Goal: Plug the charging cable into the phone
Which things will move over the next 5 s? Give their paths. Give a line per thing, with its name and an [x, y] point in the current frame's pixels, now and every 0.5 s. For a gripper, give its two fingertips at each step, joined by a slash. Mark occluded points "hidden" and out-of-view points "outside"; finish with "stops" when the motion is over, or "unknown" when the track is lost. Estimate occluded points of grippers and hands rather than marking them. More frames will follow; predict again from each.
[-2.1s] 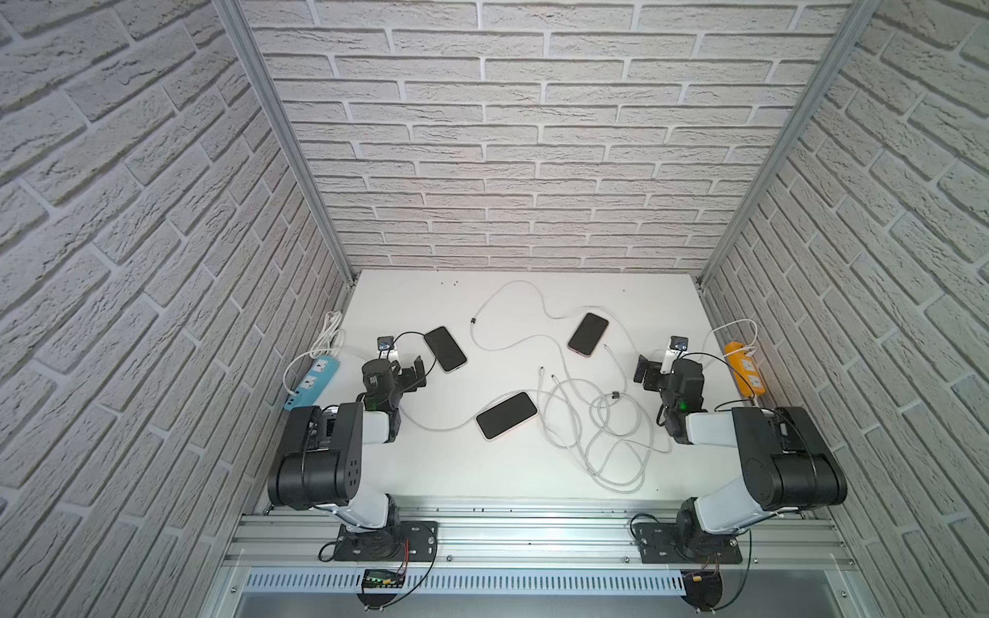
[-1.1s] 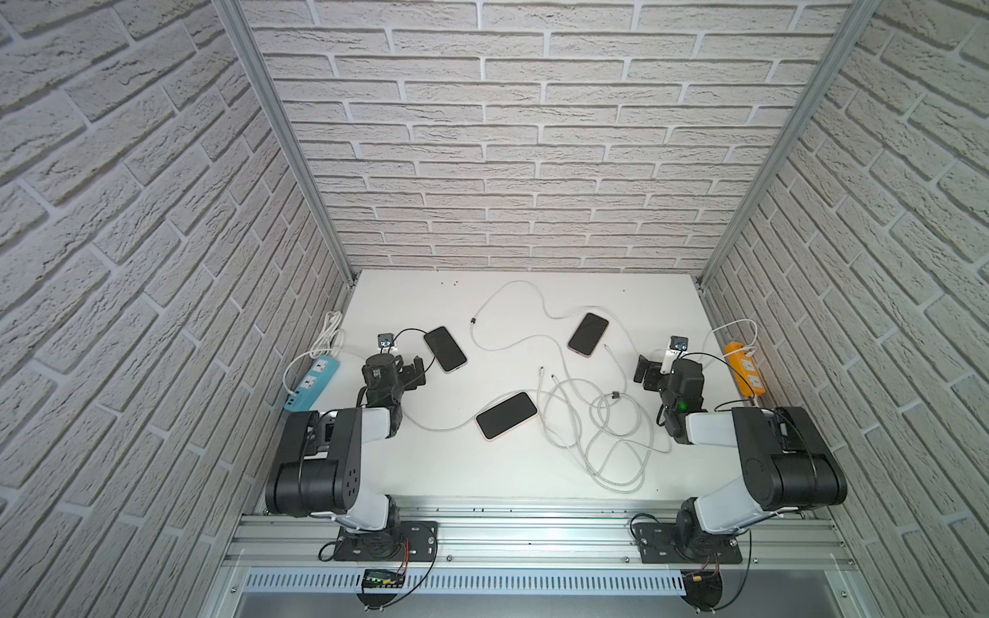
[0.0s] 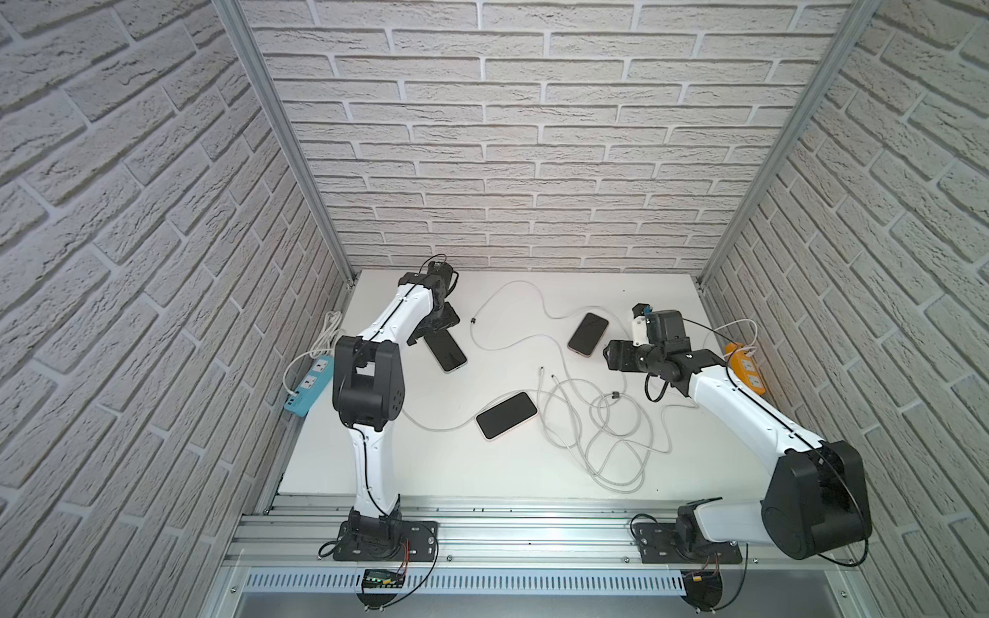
black phone with pale case: [445, 348] [445, 348] [445, 348] [445, 349] [444, 350] [440, 345] [439, 347] [439, 348] [439, 349] [440, 341] [453, 323]
left gripper: [431, 334]/[457, 318] [427, 347]/[466, 326] [425, 357]/[468, 334] [426, 357]/[467, 335] [424, 359]/[464, 337] [417, 356]/[457, 329] [414, 360]/[456, 331] [414, 362]/[456, 333] [414, 363]/[456, 334] [416, 357]/[456, 328] [427, 345]/[467, 312]
right gripper: [606, 346]/[606, 365] [594, 358]/[597, 375] [590, 362]/[593, 379] [586, 367]/[591, 382] [557, 375]/[561, 388] [535, 377]/[538, 388] [533, 376]/[536, 387] [534, 373]/[537, 383] [533, 371]/[536, 379] [527, 341]/[529, 346] [519, 382]/[521, 386]

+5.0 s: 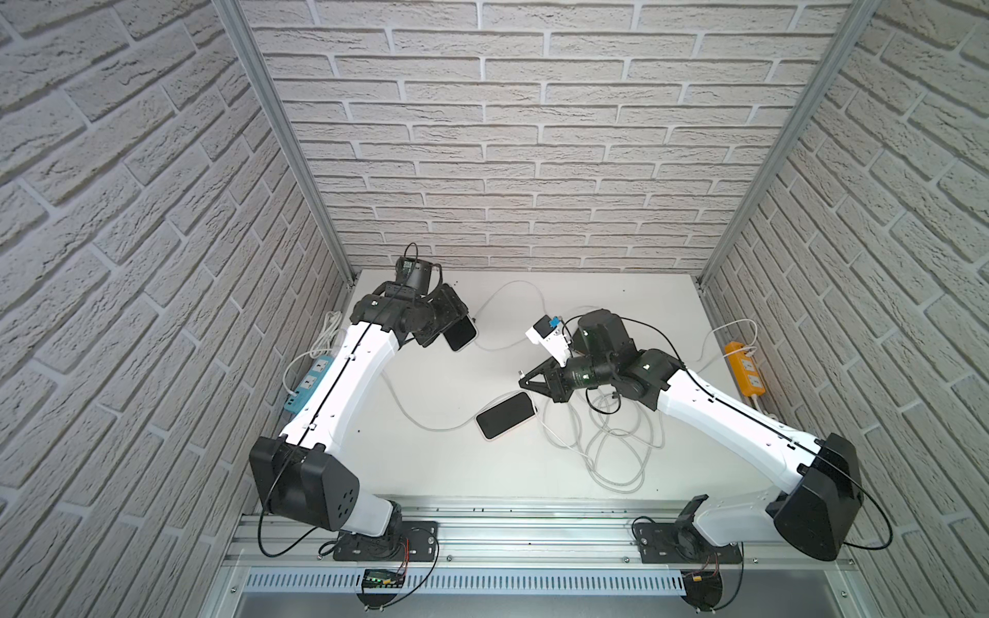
black phone with pale case: [453, 323] [471, 333] [472, 339] [471, 340] [470, 341] [469, 342] [468, 344] [468, 345] [471, 347] stops
left gripper: [427, 345]/[467, 312] [444, 356]/[488, 322] [446, 363]/[489, 327] [445, 365]/[488, 329] [443, 367]/[486, 330] [441, 369]/[484, 332] [440, 371]/[484, 334] [440, 373]/[484, 336] [442, 376]/[485, 338] [445, 378]/[489, 342] [447, 379]/[492, 345]
right gripper: [519, 382]/[521, 386] [507, 392]/[509, 397] [492, 382]/[494, 387] [485, 376]/[486, 381] [483, 376]/[484, 381] [480, 378]/[482, 383] [479, 379]/[481, 384] [481, 381]/[482, 385] [485, 382]/[486, 386] stops

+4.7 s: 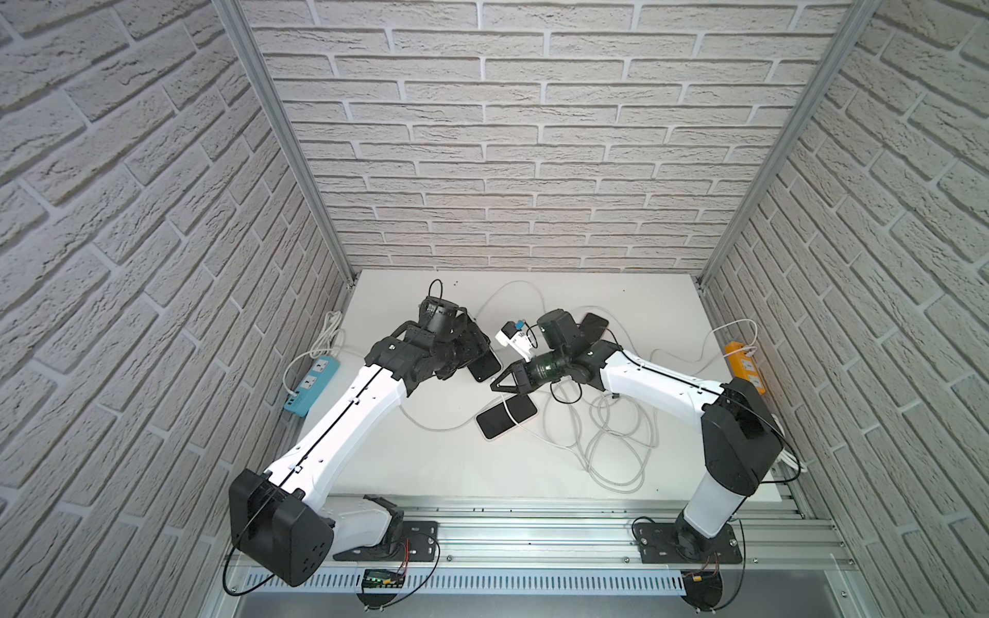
black phone with pale case: [476, 352] [476, 352] [476, 351] [475, 350] [471, 360] [457, 371] [441, 366] stops
left gripper: [447, 379]/[491, 345] [448, 379]/[493, 345] [451, 375]/[494, 343] [449, 375]/[493, 342] [446, 383]/[490, 351] [434, 388]/[478, 360] [420, 376]/[463, 352] [415, 371]/[462, 346] [412, 408]/[461, 376] [408, 437]/[458, 400] [406, 442]/[457, 403]
right gripper: [490, 386]/[491, 389] [491, 386]/[493, 389] [488, 383]/[490, 388] [486, 381]/[488, 386] [493, 373]/[495, 379] [516, 362]/[517, 369] [534, 362]/[536, 370] [533, 364]/[536, 372] [522, 386]/[536, 399] [519, 399]/[535, 416] [512, 398]/[527, 424]

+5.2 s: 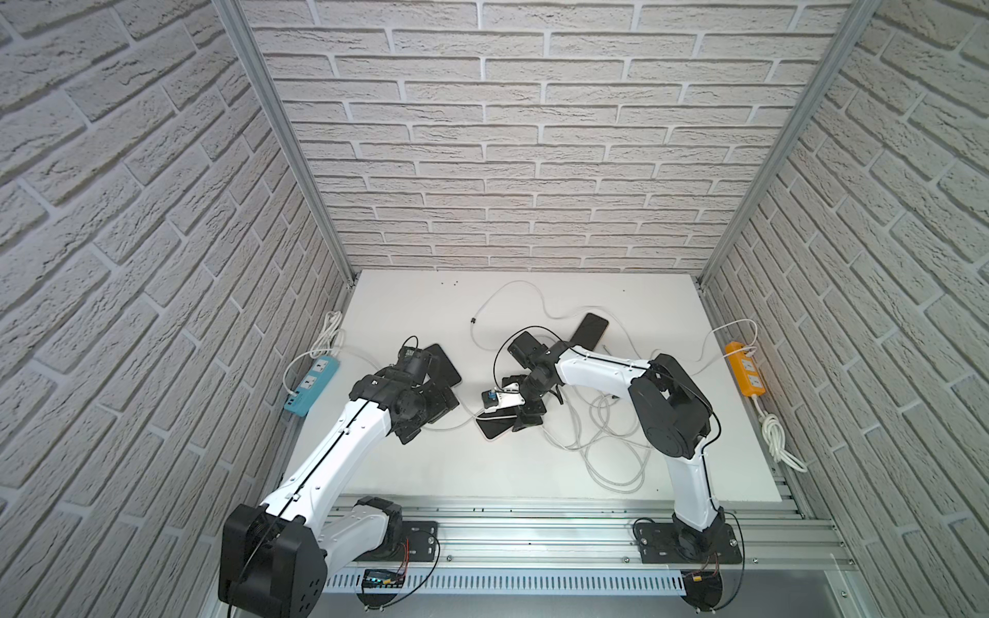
black phone with pink case: [507, 414] [507, 413] [507, 413] [504, 410] [510, 408] [523, 392] [527, 350] [521, 374] [519, 384] stops
left gripper: [406, 442]/[457, 403] [405, 443]/[457, 404] [405, 443]/[457, 405] [405, 445]/[457, 406] [405, 445]/[457, 406] [406, 444]/[459, 405] [408, 432]/[458, 392] [412, 428]/[462, 388] [426, 403]/[471, 366] [449, 371]/[493, 339] [468, 365]/[512, 334]
right gripper: [508, 397]/[524, 428] [503, 396]/[520, 428] [501, 396]/[518, 428] [499, 393]/[515, 427] [505, 391]/[515, 422] [523, 378]/[519, 404] [535, 339]/[519, 363] [529, 361]/[512, 382] [526, 372]/[512, 392] [535, 385]/[539, 403] [543, 386]/[552, 403]

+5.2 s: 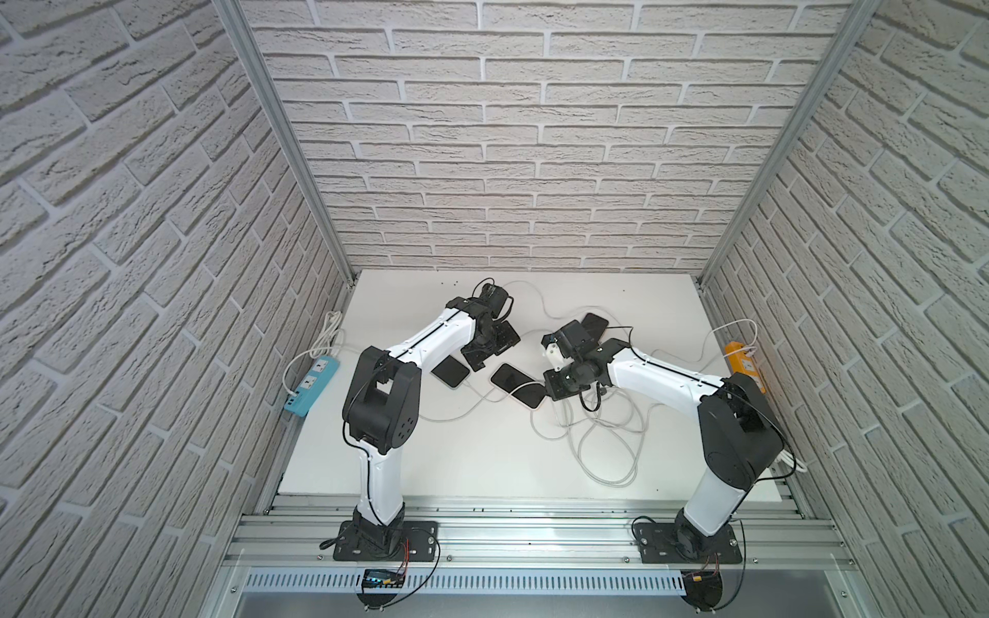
black phone with pink case: [519, 385] [519, 385] [519, 385] [520, 385] [520, 386] [521, 386] [520, 385] [513, 376] [507, 368] [516, 388] [516, 389]
left gripper: [474, 369]/[519, 338] [485, 378]/[529, 348] [495, 387]/[539, 358] [501, 392]/[544, 363] [504, 395]/[547, 365] [507, 399]/[549, 372] [507, 402]/[546, 377] [497, 387]/[536, 364] [488, 372]/[525, 351] [487, 377]/[530, 354] [494, 389]/[541, 366]
right gripper: [546, 383]/[553, 400] [542, 404]/[555, 420] [539, 426]/[556, 440] [540, 432]/[559, 446] [544, 428]/[564, 443] [546, 427]/[566, 443] [549, 425]/[569, 441] [561, 411]/[579, 431] [572, 397]/[589, 420] [563, 394]/[572, 411] [557, 396]/[565, 410]

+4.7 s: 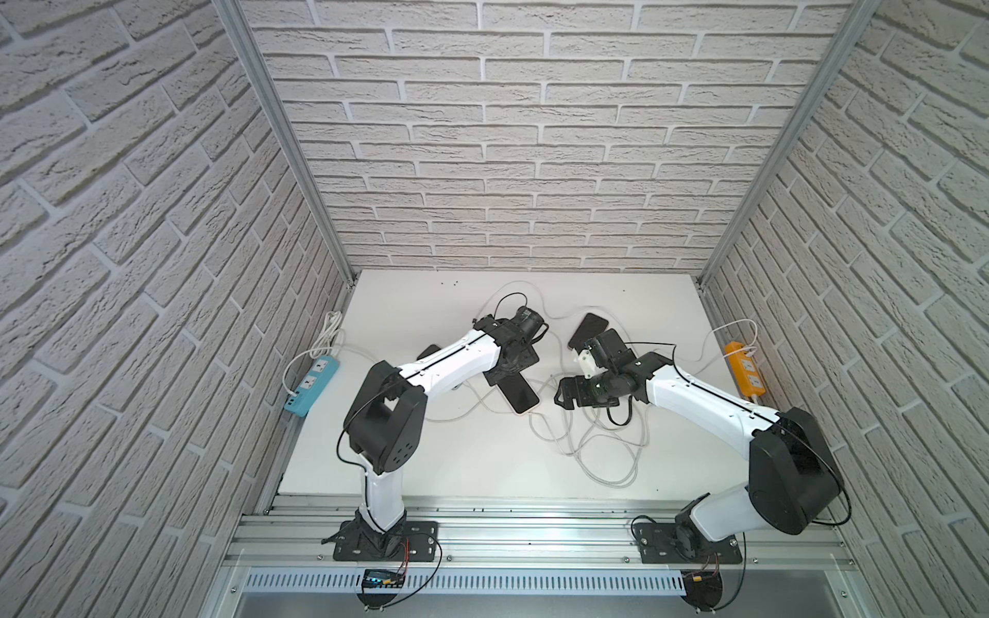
black phone with pink case: [516, 389] [516, 389] [516, 389] [516, 389] [512, 388] [506, 386] [499, 382] [497, 384] [494, 386] [493, 386] [493, 370]
left gripper: [491, 383]/[538, 360] [496, 394]/[544, 371] [504, 392]/[553, 372] [500, 402]/[549, 379] [494, 402]/[541, 378] [487, 400]/[532, 376] [479, 397]/[522, 371] [475, 400]/[518, 373] [473, 402]/[517, 374] [471, 402]/[516, 375] [470, 388]/[515, 362]
right gripper: [556, 392]/[562, 408] [558, 399]/[567, 413] [559, 405]/[569, 417] [559, 406]/[569, 419] [555, 399]/[563, 410] [550, 391]/[557, 400] [544, 383]/[550, 391] [545, 377]/[550, 386] [547, 377]/[551, 386] [552, 385]/[555, 389] [543, 390]/[545, 395]

